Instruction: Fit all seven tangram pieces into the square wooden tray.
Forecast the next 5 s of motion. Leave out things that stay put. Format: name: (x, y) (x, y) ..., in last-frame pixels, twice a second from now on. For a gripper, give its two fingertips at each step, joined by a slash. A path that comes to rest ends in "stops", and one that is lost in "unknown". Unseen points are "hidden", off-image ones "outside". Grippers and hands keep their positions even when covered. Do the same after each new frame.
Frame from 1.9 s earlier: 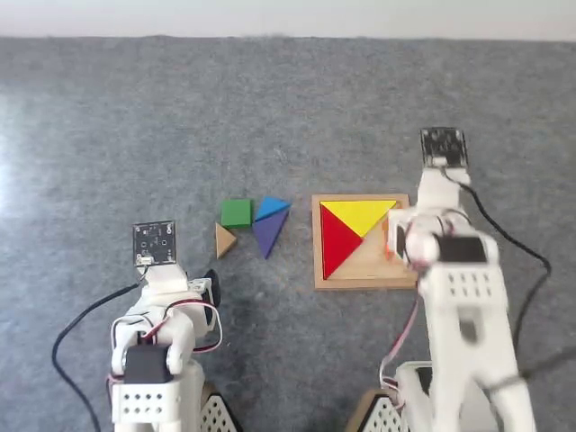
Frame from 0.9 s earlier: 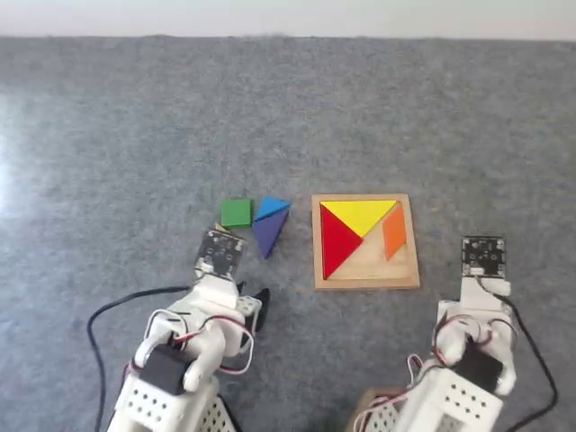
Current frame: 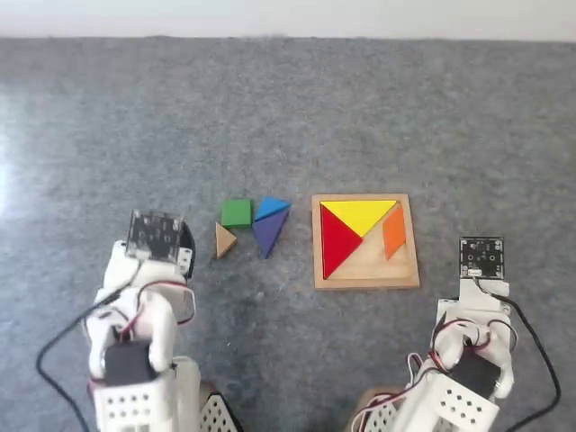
left gripper: (157, 227)/(185, 226) (220, 213)/(247, 226) (226, 234)/(253, 247) (218, 233)/(246, 243) (214, 234)/(242, 242) (214, 235)/(243, 243) (215, 236)/(243, 245) (215, 237)/(238, 243) (240, 231)/(259, 238) (282, 221)/(300, 230) (323, 212)/(340, 223)

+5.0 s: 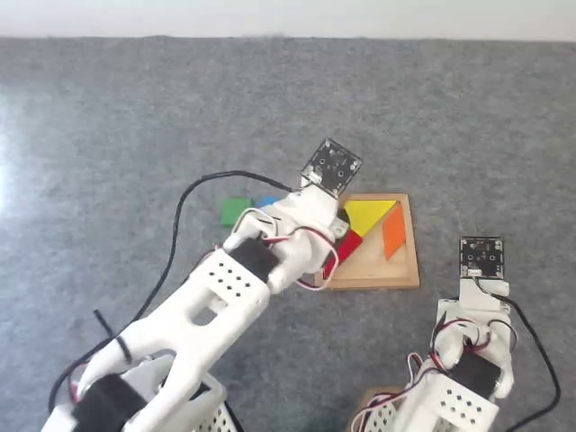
left gripper: (323, 212)/(340, 223) (356, 225)/(374, 236) (371, 230)/(389, 240) (377, 233)/(395, 243) (373, 232)/(391, 244) (372, 230)/(390, 241) (367, 227)/(385, 237) (357, 222)/(375, 231) (352, 218)/(370, 226) (350, 217)/(369, 225) (347, 216)/(365, 224)

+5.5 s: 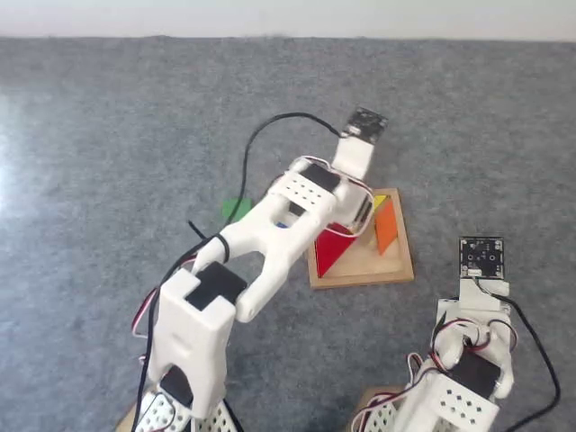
green square: (237, 212) (237, 212) (237, 212) (237, 212) (237, 212) (229, 211) (224, 202) hidden hidden hidden hidden
left gripper: (344, 216)/(362, 223) (339, 213)/(357, 221) (279, 188)/(299, 194) (219, 209)/(249, 217) (213, 207)/(247, 216) (216, 208)/(251, 218) (212, 199)/(241, 207) (292, 222)/(313, 237) (348, 243)/(366, 264) stops

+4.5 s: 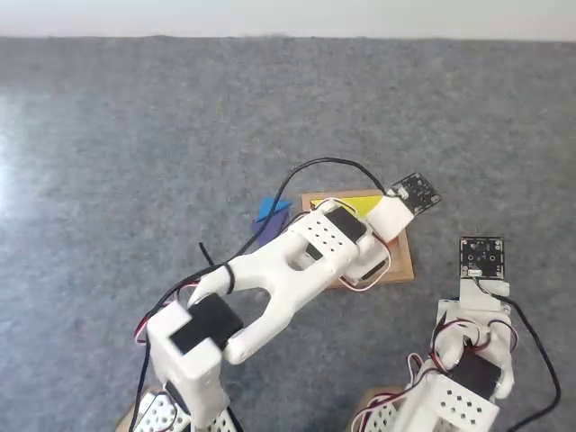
left gripper: (347, 245)/(365, 266) (345, 244)/(364, 264) (325, 226)/(345, 247) (312, 217)/(332, 236) (312, 215)/(331, 234) (262, 193)/(286, 205) (324, 218)/(344, 235) (361, 243)/(375, 261) (358, 228)/(371, 247) (306, 190)/(324, 206) (270, 176)/(290, 192)

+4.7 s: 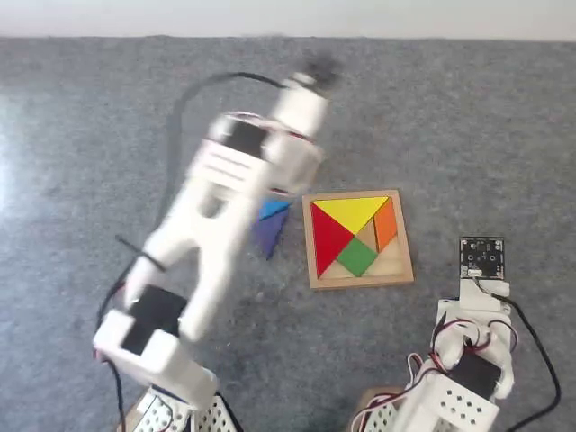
left gripper: (274, 171)/(294, 185) (267, 180)/(288, 196) (260, 189)/(281, 207) (255, 196)/(275, 216) (256, 196)/(275, 216) (257, 196)/(275, 215) (259, 198)/(278, 218) (260, 201)/(281, 220) (260, 187)/(280, 207) (259, 187)/(279, 206) (258, 195)/(280, 214)

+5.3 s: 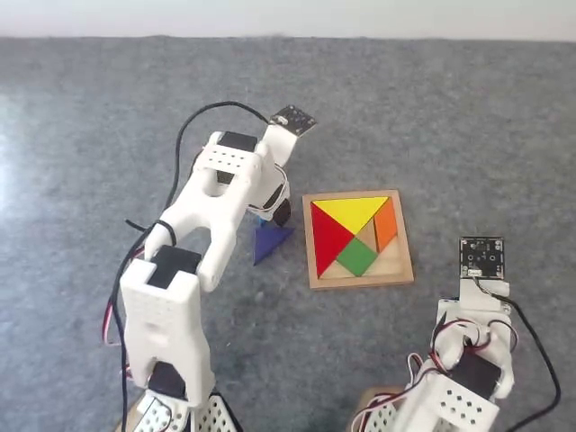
small blue triangle: (265, 211) (265, 211) (267, 214) (260, 219) (262, 220) (263, 220) (264, 222) (263, 223) (262, 225) (261, 228) (261, 232)
purple triangle: (267, 240) (267, 240) (268, 244) (267, 247) (267, 247) (267, 250) (267, 252) (267, 253) stops
left gripper: (258, 203)/(282, 223) (258, 204)/(282, 224) (259, 206)/(279, 224) (253, 201)/(273, 220) (253, 205)/(273, 225) (255, 211)/(275, 232) (256, 214)/(276, 234) (252, 207)/(269, 226) (250, 208)/(268, 228) (252, 221)/(270, 241) (254, 222)/(271, 240)

